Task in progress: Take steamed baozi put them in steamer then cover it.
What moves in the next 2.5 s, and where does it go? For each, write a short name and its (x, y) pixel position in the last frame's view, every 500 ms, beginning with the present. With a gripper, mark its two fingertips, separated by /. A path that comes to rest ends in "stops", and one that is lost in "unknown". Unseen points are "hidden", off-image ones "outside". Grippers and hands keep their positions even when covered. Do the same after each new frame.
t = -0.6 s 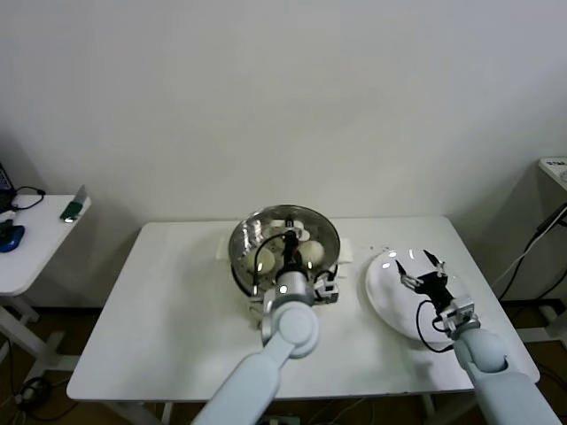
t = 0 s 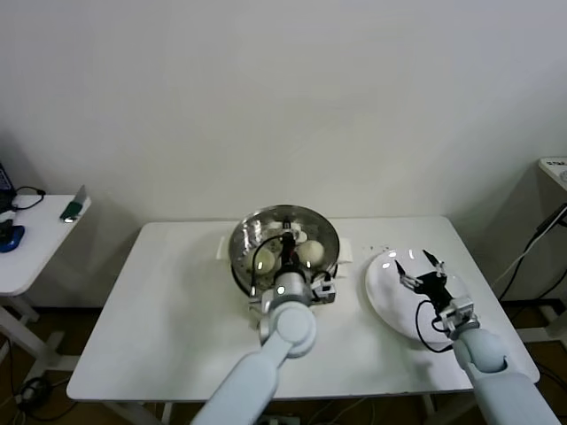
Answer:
robot's left gripper: (286, 216)/(286, 219) (283, 215)/(283, 224) (279, 210)/(282, 234) (265, 211)/(272, 238) (224, 217)/(239, 243) (154, 254)/(189, 269)
robot's right gripper: (425, 252)/(396, 262) (427, 253)/(398, 262) (430, 254)/(401, 263) (432, 256)/(403, 265) stops

